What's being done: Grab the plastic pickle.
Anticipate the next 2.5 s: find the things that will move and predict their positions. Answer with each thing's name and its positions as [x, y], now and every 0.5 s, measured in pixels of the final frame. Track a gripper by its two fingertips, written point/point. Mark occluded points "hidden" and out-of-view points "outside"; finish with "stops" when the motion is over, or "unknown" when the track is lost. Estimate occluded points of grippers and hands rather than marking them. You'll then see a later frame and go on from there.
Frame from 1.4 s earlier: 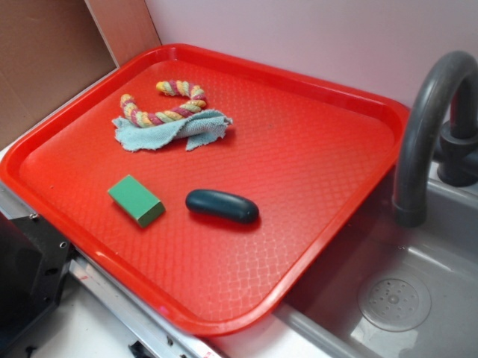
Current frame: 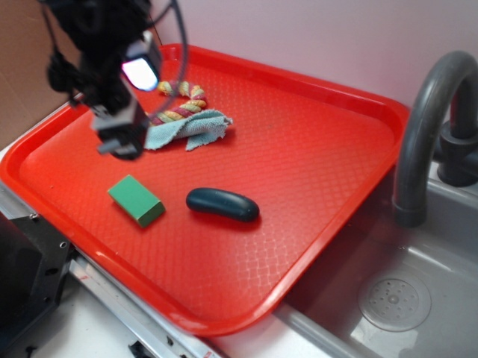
dark green plastic pickle: [222, 205] [222, 205] [221, 210] [222, 213] [201, 190] [117, 111]
robot's right gripper: [167, 84]/[157, 134] [213, 137]/[201, 191] [232, 175]/[219, 229] [234, 193]/[224, 236] [225, 189]/[219, 225] [122, 94]/[135, 115]

